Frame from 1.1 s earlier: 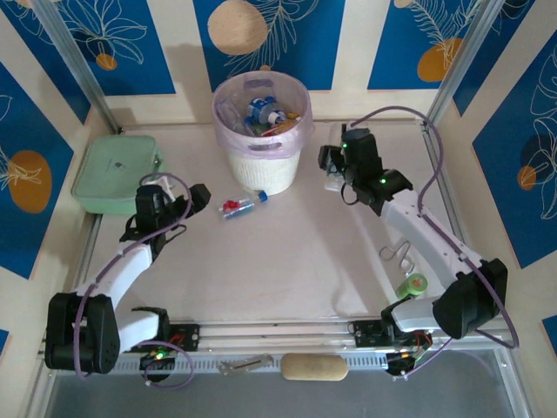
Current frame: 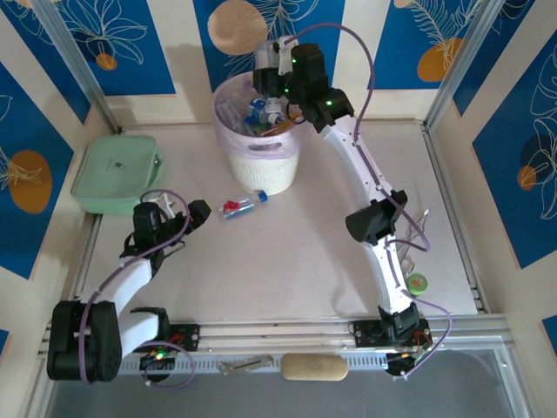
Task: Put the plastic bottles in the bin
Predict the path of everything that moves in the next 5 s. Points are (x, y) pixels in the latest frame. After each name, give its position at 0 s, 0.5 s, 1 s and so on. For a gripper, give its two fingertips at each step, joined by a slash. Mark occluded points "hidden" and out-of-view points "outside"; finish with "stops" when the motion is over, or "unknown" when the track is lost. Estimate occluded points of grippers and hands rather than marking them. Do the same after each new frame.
clear bottle with white cap: (270, 77) (273, 92) (276, 107) (278, 115) (280, 112) stops
blue-capped bottle with red label: (242, 205) (242, 205) (242, 205) (242, 205) (242, 205) (242, 205) (246, 210) (247, 212) (248, 203) (248, 186) (251, 138)
robot's left gripper: (191, 219)/(208, 206) (191, 220)/(208, 208) (192, 223)/(209, 210) (198, 206)/(214, 195) (216, 187)/(230, 179) (230, 195)/(248, 194) (237, 210)/(260, 217) (237, 210)/(258, 221) (243, 216)/(256, 223) (241, 196)/(253, 203) (244, 150)/(256, 158)
robot's right gripper: (258, 74)/(275, 71) (258, 94)/(275, 92) (253, 96)/(282, 91) (255, 98)/(288, 85) (293, 164)/(324, 157) (312, 169)/(341, 171) (312, 164)/(340, 168) (314, 165)/(342, 169) (315, 165)/(343, 170) (317, 166)/(344, 172) (320, 168)/(347, 176)

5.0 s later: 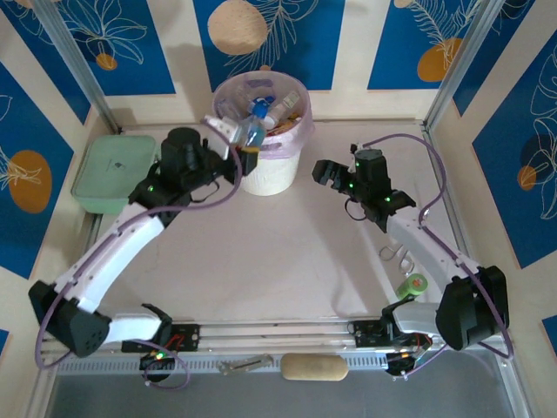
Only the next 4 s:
blue-capped bottle with red label: (251, 135) (252, 92) (257, 96) (260, 103) (258, 111) stops
robot's left gripper: (245, 143)/(258, 151) (247, 91)/(261, 95) (253, 108)/(266, 110) (253, 110)/(275, 113) (243, 106)/(273, 111) (207, 112)/(241, 118) (155, 192)/(189, 190) (155, 207)/(187, 207) (162, 200)/(192, 201)
robot's right gripper: (320, 168)/(347, 176) (331, 173)/(358, 183) (335, 175)/(362, 186) (336, 175)/(362, 185) (336, 175)/(362, 185) (350, 176)/(378, 186) (362, 191)/(392, 196) (351, 193)/(379, 193) (357, 195)/(385, 196)

